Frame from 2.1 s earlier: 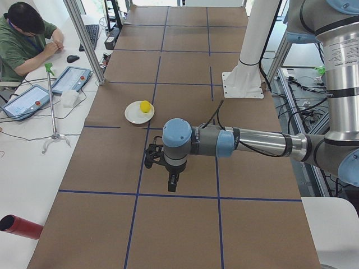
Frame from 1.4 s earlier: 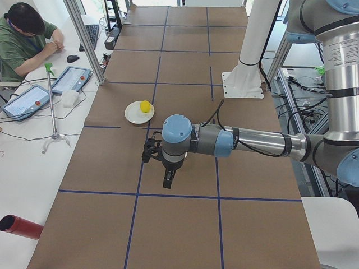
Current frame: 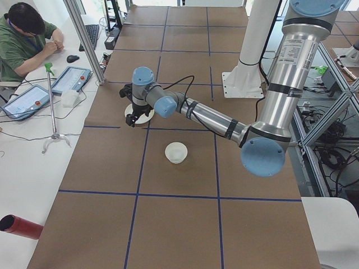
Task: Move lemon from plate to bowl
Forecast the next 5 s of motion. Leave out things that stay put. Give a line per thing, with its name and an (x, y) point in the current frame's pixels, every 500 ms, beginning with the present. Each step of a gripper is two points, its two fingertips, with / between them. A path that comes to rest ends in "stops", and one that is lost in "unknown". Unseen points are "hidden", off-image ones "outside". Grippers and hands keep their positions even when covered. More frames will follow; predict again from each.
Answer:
yellow lemon: hidden hidden (145, 106) (145, 106) (145, 107) (144, 107) (143, 107) (140, 106) (137, 105) (147, 113) (161, 124)
robot's left gripper: (133, 126)/(146, 117) (138, 113)/(151, 106) (139, 113)/(152, 108) (138, 110)/(151, 106) (139, 111)/(151, 107) (141, 111)/(150, 109) (135, 112)/(144, 109) (129, 110)/(137, 104) (137, 109)/(140, 101) (148, 118)/(147, 110) (164, 129)/(163, 119)

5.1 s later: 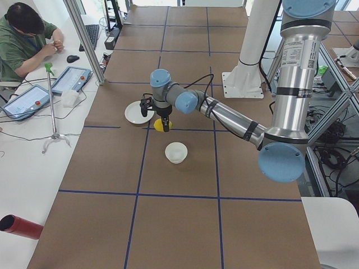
yellow lemon: (163, 125) (166, 136) (169, 141) (172, 146) (175, 151) (178, 154) (178, 154) (179, 155) hidden hidden hidden
robot's left gripper: (166, 131)/(165, 121) (171, 143)/(170, 133) (175, 151)/(173, 141) (177, 155)/(175, 144) (178, 157)/(176, 147) (179, 157)/(176, 143) (174, 155)/(173, 141) (162, 174)/(166, 158) (167, 200)/(174, 181) (172, 206)/(178, 186) (169, 204)/(176, 184)

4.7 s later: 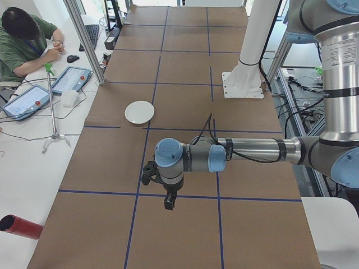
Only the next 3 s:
robot's left gripper: (172, 206)/(178, 185) (167, 203)/(175, 183) (164, 203)/(172, 183) stops

